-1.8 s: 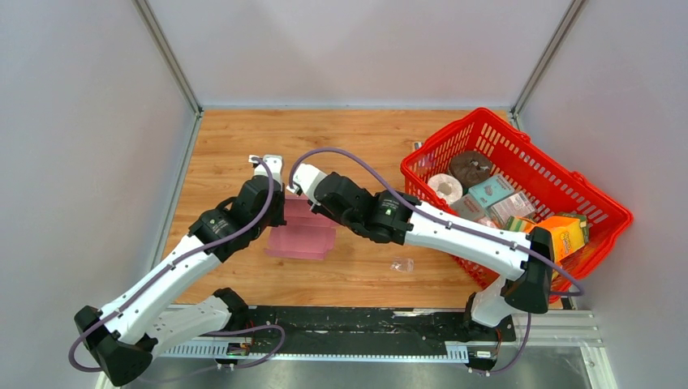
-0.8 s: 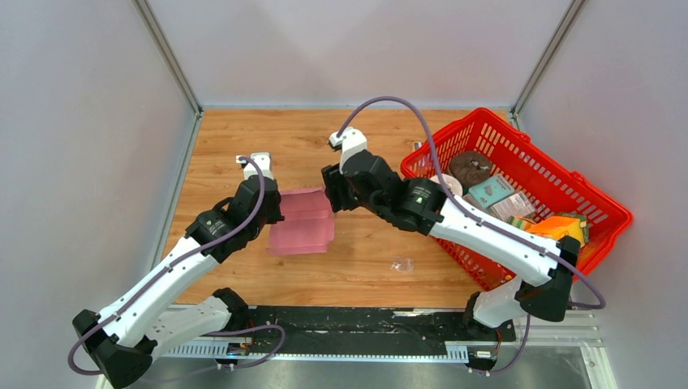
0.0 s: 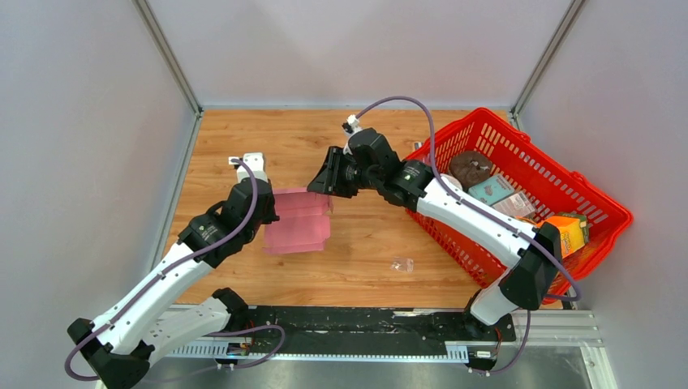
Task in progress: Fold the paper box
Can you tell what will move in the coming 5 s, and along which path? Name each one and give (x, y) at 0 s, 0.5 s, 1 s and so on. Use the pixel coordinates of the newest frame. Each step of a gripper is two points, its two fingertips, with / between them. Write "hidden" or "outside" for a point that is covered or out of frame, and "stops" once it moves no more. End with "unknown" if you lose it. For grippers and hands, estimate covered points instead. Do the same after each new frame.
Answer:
pink paper box: (298, 221) (298, 221) (298, 221) (298, 220) (297, 219) (297, 220) (301, 222) (309, 234) (316, 249) (317, 250) (314, 240)
robot's left gripper: (271, 200)/(271, 200) (270, 202)/(270, 202) (269, 204)/(269, 204) (269, 201)/(269, 201) (269, 201)/(269, 201) (269, 201)/(269, 201) (270, 202)/(270, 202) (290, 203)/(290, 203) (315, 219)/(315, 219) (318, 217)/(318, 217) (310, 211)/(310, 211)
robot's right gripper: (309, 187)/(318, 189) (312, 186)/(315, 188) (312, 187)/(318, 191) (327, 208)/(328, 207) (331, 207)/(331, 207) (322, 202)/(322, 202) (326, 213)/(333, 208) (361, 227)/(369, 211) (362, 250)/(358, 232) (345, 257)/(342, 236) (331, 236)/(336, 223)

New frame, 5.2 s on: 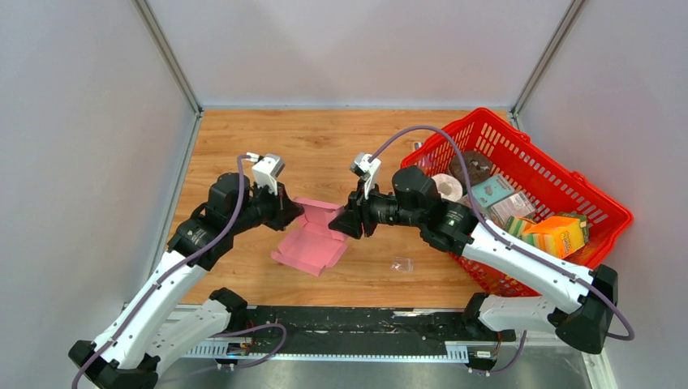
pink paper box: (312, 235) (309, 226) (307, 224) (305, 227) (304, 229) (303, 225) stops
robot's left gripper: (303, 209)/(303, 209) (288, 205)/(288, 205) (285, 204)/(285, 204) (284, 205)/(284, 205) (284, 206)/(284, 206) (280, 204)/(280, 204) (279, 204)/(279, 204) (279, 203)/(279, 203) (274, 202)/(274, 202) stops
robot's right gripper: (330, 223)/(335, 216) (325, 209)/(339, 201) (327, 207)/(343, 198) (329, 220)/(347, 205) (325, 216)/(338, 205) (322, 209)/(333, 201) (325, 199)/(329, 198) (329, 196)/(329, 196) (319, 200)/(335, 194) (326, 210)/(341, 197) (322, 207)/(327, 202)

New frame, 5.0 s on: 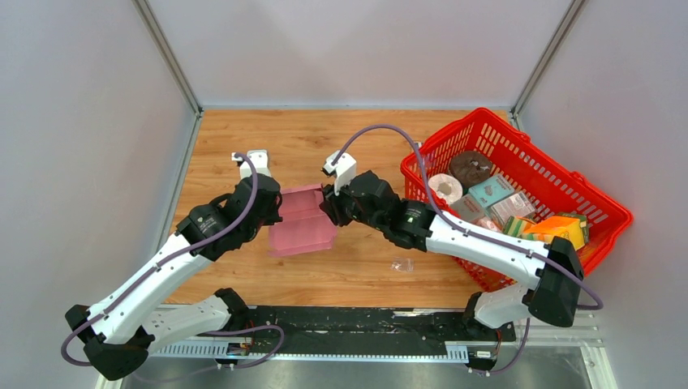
pink paper box: (301, 221) (298, 221) (301, 219) (304, 217) (304, 219) (311, 214) (314, 215) (312, 213) (302, 211) (291, 230) (318, 234)
robot's left gripper: (273, 203)/(273, 203) (269, 201)/(269, 201) (274, 200)/(274, 200) (275, 201)/(275, 201) (275, 203)/(275, 203) (256, 213)/(278, 215) (324, 234)/(335, 257) (322, 227)/(324, 232) (298, 221)/(298, 221) (299, 217)/(299, 217) (306, 221)/(315, 199)
robot's right gripper: (321, 205)/(326, 201) (320, 195)/(320, 195) (315, 200)/(336, 191) (338, 196)/(367, 186) (322, 229)/(326, 230) (330, 222)/(330, 222) (331, 222)/(331, 222) (331, 222)/(331, 223) (345, 194)/(366, 202) (354, 212)/(380, 206) (355, 228)/(381, 220)

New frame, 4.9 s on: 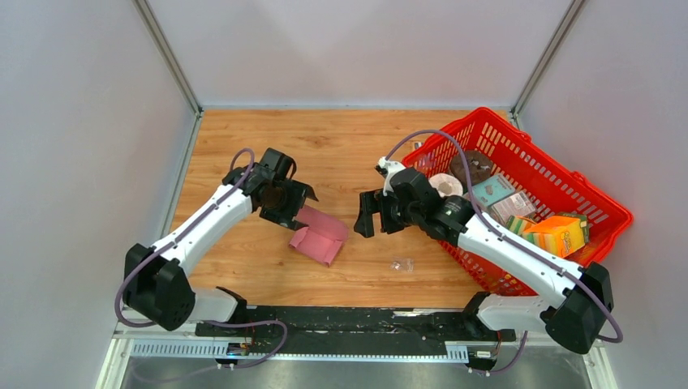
robot's left gripper: (307, 223)/(315, 201) (265, 221)/(283, 212) (286, 234)/(304, 232) (296, 239)/(310, 238) (293, 241)/(306, 238) (294, 250)/(301, 248) (296, 250)/(302, 249) (285, 246)/(291, 244) (280, 254)/(289, 251) (287, 250)/(296, 247) (294, 252)/(302, 249)
robot's right gripper: (356, 228)/(382, 220) (351, 237)/(372, 231) (339, 260)/(354, 256) (337, 257)/(352, 254) (346, 243)/(362, 242) (346, 242)/(353, 240) (346, 239)/(346, 239) (341, 237)/(341, 237) (341, 239)/(347, 236) (335, 236)/(346, 231) (336, 240)/(344, 236)

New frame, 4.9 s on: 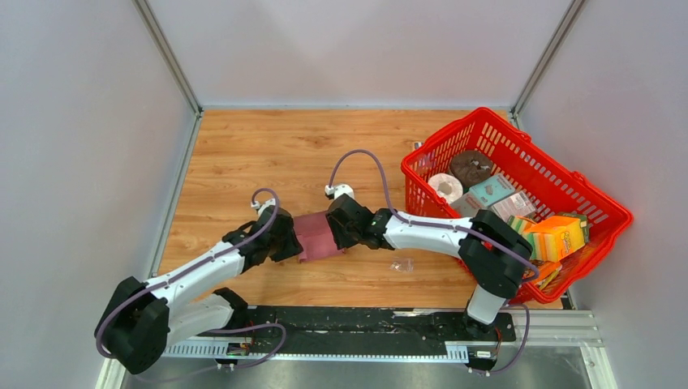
robot's left gripper: (293, 251)/(301, 248) (297, 249)/(299, 248) (298, 242)/(298, 242) (290, 238)/(303, 239) (276, 231)/(293, 231) (278, 237)/(291, 237) (285, 246)/(294, 245) (287, 244)/(296, 243) (286, 243)/(295, 242) (278, 241)/(287, 240) (274, 244)/(284, 242)
robot's right gripper: (336, 240)/(345, 236) (336, 240)/(341, 238) (339, 236)/(344, 235) (350, 239)/(365, 233) (371, 254)/(400, 241) (364, 253)/(387, 245) (335, 239)/(344, 236) (335, 236)/(339, 235) (335, 235)/(335, 235) (334, 233)/(334, 233) (329, 236)/(340, 231)

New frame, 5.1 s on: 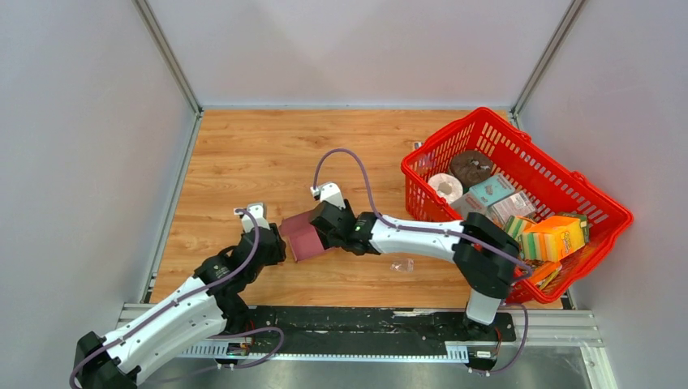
small clear plastic bag: (402, 264) hidden hidden hidden hidden hidden hidden (305, 240) stops
robot's left gripper: (273, 244)/(284, 243) (268, 238)/(283, 236) (271, 240)/(285, 238) (272, 240)/(286, 238) (271, 240)/(285, 238) (263, 242)/(282, 239) (264, 230)/(284, 229) (272, 221)/(290, 223) (280, 221)/(291, 223) (279, 226)/(290, 227) (277, 229)/(290, 230)
robot's right gripper: (327, 235)/(344, 227) (380, 264)/(410, 253) (386, 267)/(411, 261) (388, 260)/(397, 258) (381, 251)/(383, 251) (311, 224)/(321, 221) (331, 223)/(346, 213) (333, 220)/(342, 211) (328, 217)/(333, 211) stops

